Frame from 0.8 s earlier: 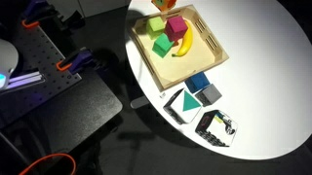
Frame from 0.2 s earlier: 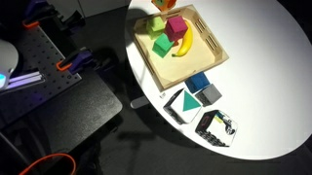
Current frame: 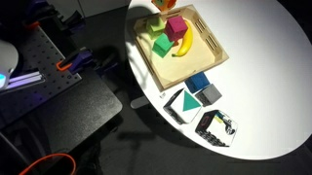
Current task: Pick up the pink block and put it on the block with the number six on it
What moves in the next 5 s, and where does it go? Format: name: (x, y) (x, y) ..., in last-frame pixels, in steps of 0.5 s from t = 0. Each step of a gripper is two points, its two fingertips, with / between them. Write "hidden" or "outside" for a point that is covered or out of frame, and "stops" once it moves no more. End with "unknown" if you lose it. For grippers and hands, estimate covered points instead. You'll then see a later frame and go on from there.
pink block: (176, 28) (176, 28) (176, 28) (176, 28) (176, 28) (176, 28) (175, 27) (172, 18) (169, 5) (168, 0) hidden
black robot gripper: outside outside outside outside (186, 28)/(169, 10) (186, 33)/(172, 17) (183, 33)/(172, 18) (178, 22)/(169, 10) (177, 11)/(167, 0) outside outside

